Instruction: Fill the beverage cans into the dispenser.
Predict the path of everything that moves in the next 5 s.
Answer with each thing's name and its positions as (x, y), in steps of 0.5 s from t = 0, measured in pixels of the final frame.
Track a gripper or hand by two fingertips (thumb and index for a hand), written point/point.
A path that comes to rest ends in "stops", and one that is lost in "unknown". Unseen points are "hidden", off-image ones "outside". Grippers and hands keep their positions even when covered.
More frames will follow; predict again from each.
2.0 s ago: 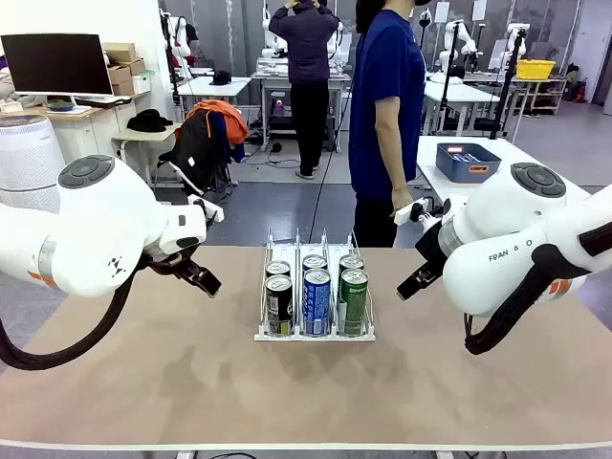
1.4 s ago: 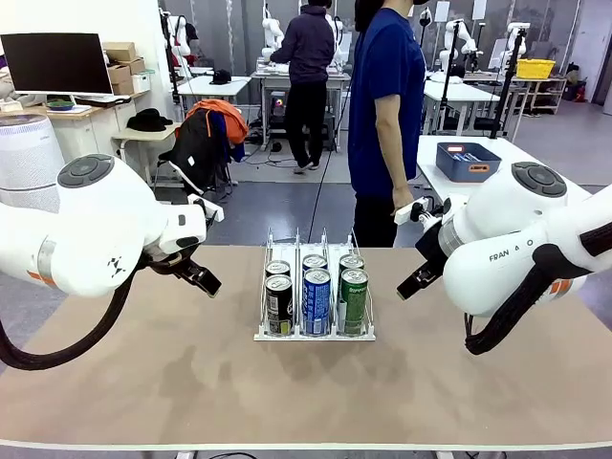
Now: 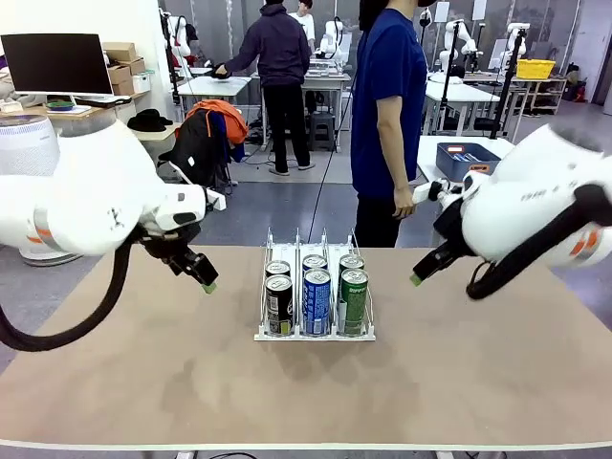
robot's left gripper: (211, 291)/(183, 273) (192, 254)/(177, 236) (179, 233)/(168, 218) (177, 220)/(175, 206) (150, 128)/(158, 116) (138, 86)/(145, 70) (134, 85)/(142, 67) (136, 80)/(141, 65) (143, 57)/(142, 46) (152, 52)/(148, 40) (159, 39)/(155, 27)
robot's right gripper: (441, 265)/(413, 281) (455, 238)/(440, 251) (462, 218)/(450, 227) (458, 197)/(448, 204) (483, 93)/(482, 94) (509, 28)/(510, 29) (511, 26)/(511, 27) (510, 26)/(513, 26) (520, 25)/(525, 20) (530, 20)/(532, 14) (539, 23)/(538, 19)

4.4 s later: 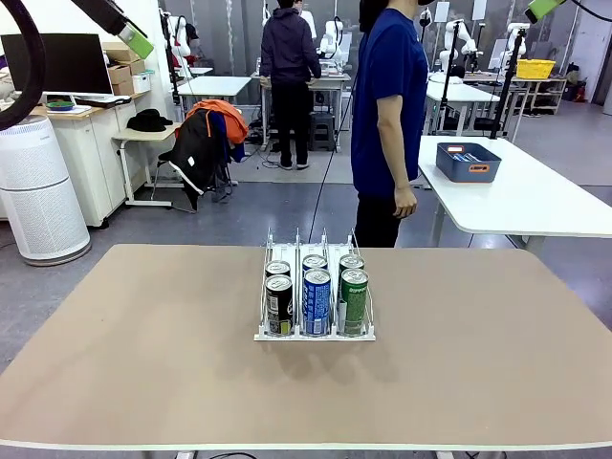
green Chilsung cider can: hidden hidden hidden hidden hidden hidden hidden hidden hidden (328, 161) (311, 163)
blue-gray basket with orange handles: (468, 163) (468, 163) (468, 163) (468, 163) (468, 163) (466, 160) (457, 147) (432, 144) (382, 154) (333, 164) (313, 167)
hand on the left: (415, 208)/(408, 216) (415, 208)/(408, 216) (415, 208)/(408, 216) (419, 202)/(413, 211) (441, 176)/(438, 186) (456, 153)/(455, 164) (448, 143)/(443, 152) (416, 139)/(410, 147) (349, 142)/(344, 153) (282, 145)/(278, 159) (261, 149)/(253, 160)
hand on the right: outside outside outside outside outside (432, 142)/(438, 142) (445, 128)/(452, 131) (440, 125)/(448, 130) (408, 137)/(418, 143) (375, 148)/(388, 157) (361, 153)/(373, 163)
robot's left gripper: (149, 54)/(146, 43) (159, 41)/(155, 29) stops
robot's right gripper: (526, 22)/(530, 16) (539, 21)/(538, 17) stops

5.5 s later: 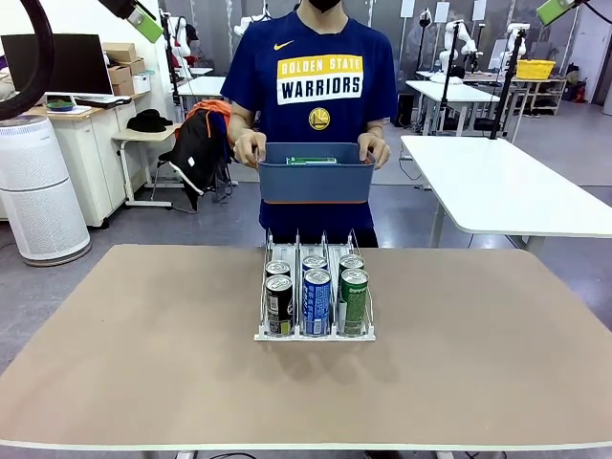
green Chilsung cider can: (312, 167) hidden hidden hidden hidden hidden hidden (432, 84) (433, 88) (437, 94) (447, 95)
blue-gray basket with orange handles: (317, 173) (319, 173) (322, 170) (323, 162) (323, 160) (326, 165) (316, 164) (305, 163) (289, 169) (285, 175) (290, 177)
blue Pocari Sweat can: hidden hidden hidden hidden hidden hidden hidden (305, 159) (296, 164) (294, 171) (298, 177)
hand on the left: (262, 157)/(255, 166) (265, 153)/(257, 167) (269, 149)/(259, 168) (275, 142)/(264, 169) (277, 140)/(265, 170) (279, 145)/(269, 176) (268, 145)/(259, 175) (258, 145)/(248, 175) (243, 152)/(232, 180) (240, 157)/(227, 183) (246, 159)/(230, 181)
hand on the right: (363, 158)/(376, 165) (366, 150)/(381, 171) (367, 144)/(383, 171) (363, 141)/(377, 153) (346, 141)/(352, 147) (338, 131)/(347, 144) (370, 107)/(389, 120) (402, 83)/(431, 97) (415, 80)/(450, 92) (417, 88)/(455, 106) (426, 92)/(465, 113)

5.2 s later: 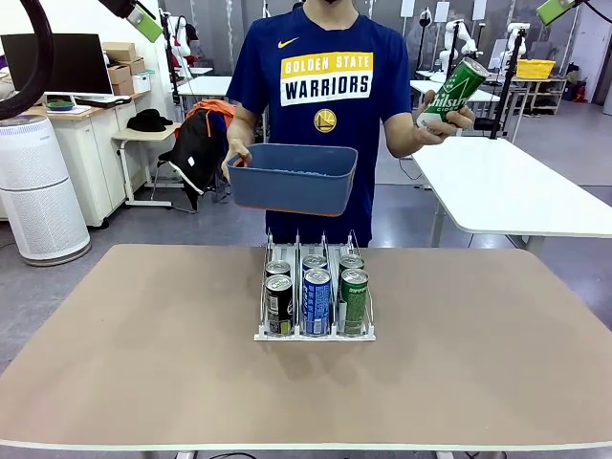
blue-gray basket with orange handles: (293, 179) (298, 179) (303, 179) stops
hand on the left: (249, 160)/(231, 181) (252, 159)/(237, 182) (254, 159)/(241, 183) (253, 159)/(240, 184) (255, 157)/(244, 184) stops
robot's right gripper: (539, 24)/(538, 20) (539, 24)/(537, 21) (528, 45)/(523, 49) (504, 68)/(498, 72) (485, 75)/(479, 79) (475, 82)/(469, 85) (471, 88)/(464, 90) (471, 92)/(464, 94) (471, 92)/(464, 93) (469, 94)/(463, 95) (465, 99)/(463, 99)

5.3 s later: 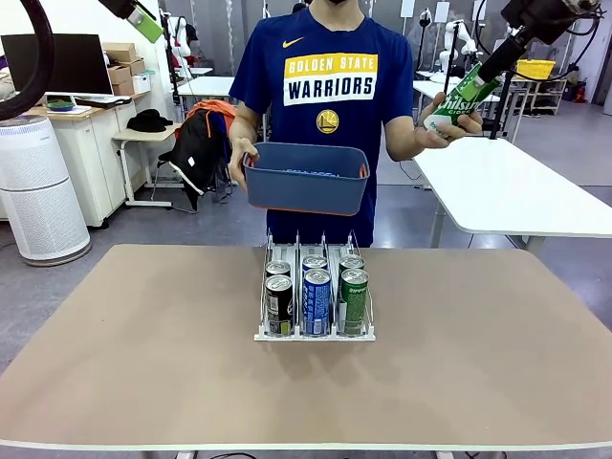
green Chilsung cider can: (461, 100) (460, 100) (460, 101) (459, 103) (459, 104) (459, 104) (459, 104) (459, 104) (459, 105) (455, 116) (450, 135)
blue-gray basket with orange handles: (306, 178) (304, 178) (304, 178) (302, 179) (300, 181) (306, 175) (318, 164) (325, 155) stops
hand on the left: (256, 157)/(245, 185) (255, 157)/(244, 185) (254, 157)/(244, 185) (252, 158)/(241, 185) (250, 160)/(239, 187) (256, 154)/(246, 183) (268, 144)/(258, 176) (275, 134)/(267, 169) stops
hand on the right: (441, 95)/(480, 118) (440, 95)/(479, 118) (439, 92)/(480, 118) (442, 81)/(495, 131) (447, 85)/(498, 138) (406, 115)/(435, 161) (368, 141)/(376, 180) (376, 131)/(384, 170) stops
robot's right gripper: (468, 97)/(463, 99) (466, 98)/(462, 99) (466, 98)/(462, 99) (466, 99)/(462, 100) (466, 99)/(462, 100) (466, 99)/(462, 100) (466, 99)/(462, 100) (466, 99)/(462, 100) (466, 100)/(462, 102) (460, 107)/(452, 106) (461, 131)/(446, 131)

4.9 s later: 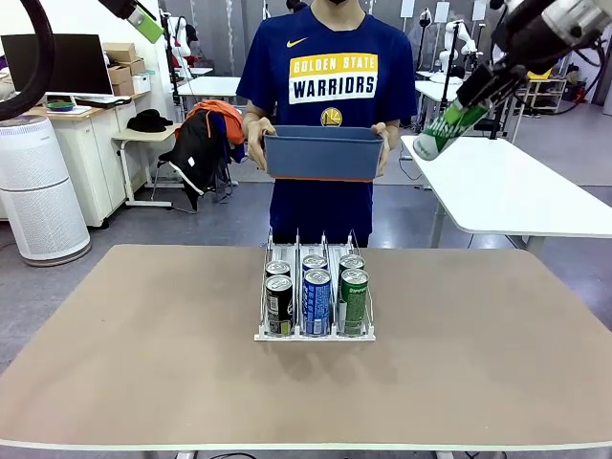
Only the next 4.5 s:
green Chilsung cider can: (451, 125) (448, 156) (446, 163) (433, 190) (420, 234) (405, 280) (393, 299) (389, 302) (381, 295) (371, 295)
robot's right gripper: (463, 121)/(447, 121) (456, 153)/(441, 155) (460, 147)/(445, 149) (444, 185)/(424, 185) (435, 228)/(409, 230) (421, 269)/(395, 271) (404, 288)/(381, 292) (402, 292)/(379, 296) (394, 286)/(371, 290) (384, 284)/(362, 288)

